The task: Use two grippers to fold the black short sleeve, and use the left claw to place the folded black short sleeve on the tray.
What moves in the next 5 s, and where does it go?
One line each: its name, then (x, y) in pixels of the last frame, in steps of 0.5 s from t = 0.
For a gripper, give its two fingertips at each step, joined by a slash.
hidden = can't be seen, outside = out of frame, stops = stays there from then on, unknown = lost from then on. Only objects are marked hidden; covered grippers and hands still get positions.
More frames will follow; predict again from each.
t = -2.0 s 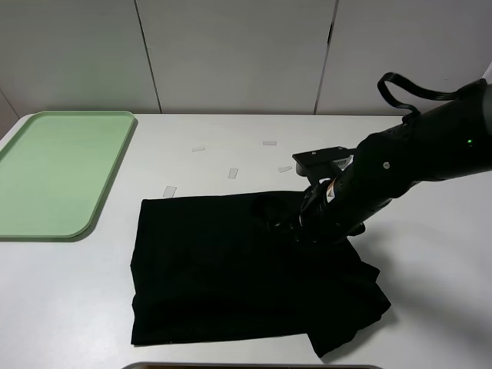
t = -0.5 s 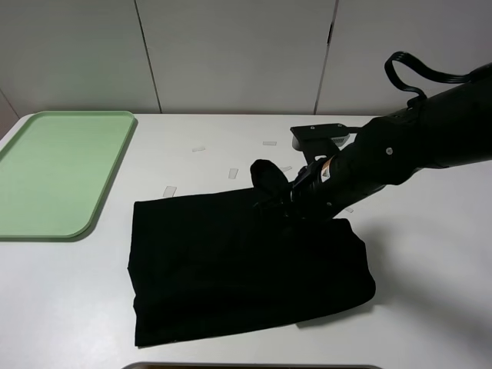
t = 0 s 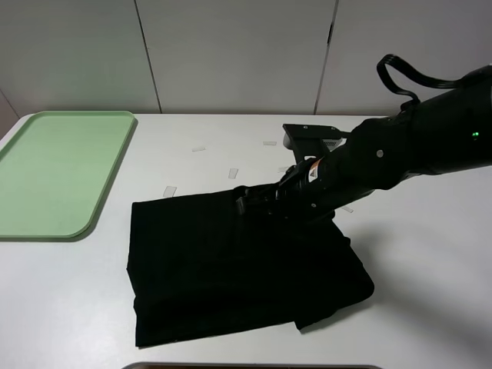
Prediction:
right gripper: (238, 193)/(242, 208) (232, 203)/(235, 216) (268, 217)/(273, 229) (304, 230)/(311, 241) (295, 234)/(303, 245) (263, 232)/(271, 244) (371, 166)/(372, 178) outside outside outside outside

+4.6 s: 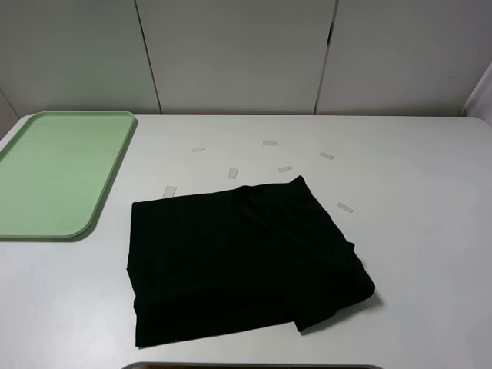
left gripper: outside outside outside outside outside outside (151, 213)/(92, 231) (159, 242)/(110, 264) (153, 260)/(97, 280) (149, 272)/(93, 290) (158, 264)/(125, 277)

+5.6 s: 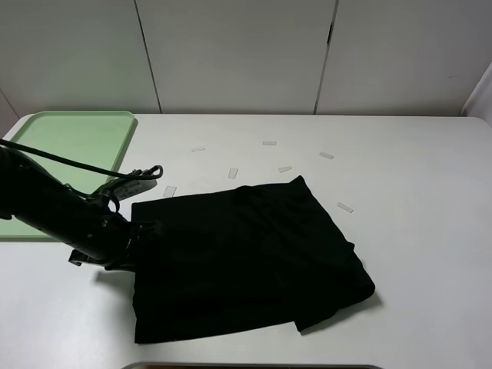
black short-sleeve shirt: (244, 261) (180, 259) (152, 257) (172, 257) (190, 255) (221, 246) (225, 243) stops
left gripper: (169, 254)/(163, 262) (115, 226)/(110, 231) (112, 208)/(108, 213) (162, 203)/(157, 208) (213, 211)/(207, 215) (255, 221)/(250, 226) (267, 215)/(254, 227) (245, 206)/(228, 221) (209, 195)/(191, 210) (190, 198)/(170, 214) (197, 217)/(180, 235)

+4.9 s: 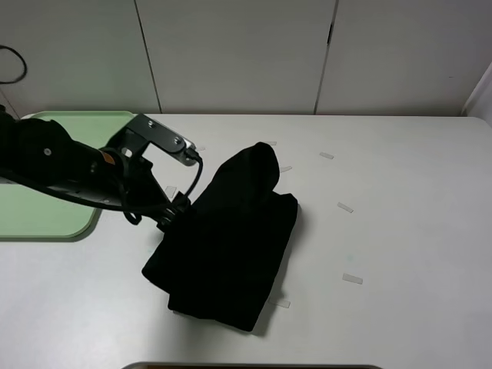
black short-sleeve shirt: (225, 243) (228, 246) (229, 249) (229, 250) (229, 250) (229, 250) (229, 250) (229, 250) (229, 250) (228, 250) (182, 237)
left gripper: (190, 211)/(172, 229) (235, 245)/(217, 262) (249, 234)/(232, 253) (249, 195)/(233, 214) (268, 177)/(253, 195) (276, 173)/(263, 185) (231, 154)/(208, 154) (196, 192)/(150, 196) (211, 216)/(173, 224) (221, 221)/(211, 232) (179, 207)/(172, 214)

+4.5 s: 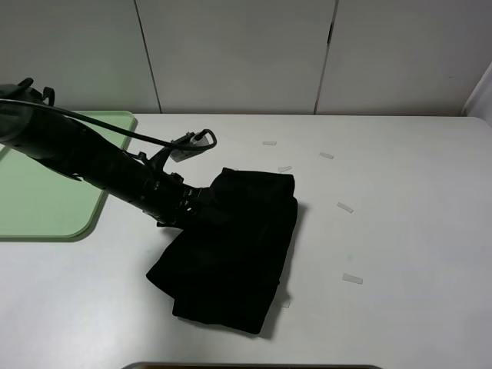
black short-sleeve shirt: (230, 251) (184, 238) (114, 204) (69, 183) (54, 183) (48, 183) stops
left gripper: (223, 221)/(213, 233) (180, 208)/(173, 215) (110, 174)/(105, 179) (74, 148)/(66, 156) (75, 140)/(63, 151) (73, 116)/(60, 130) outside outside outside outside outside

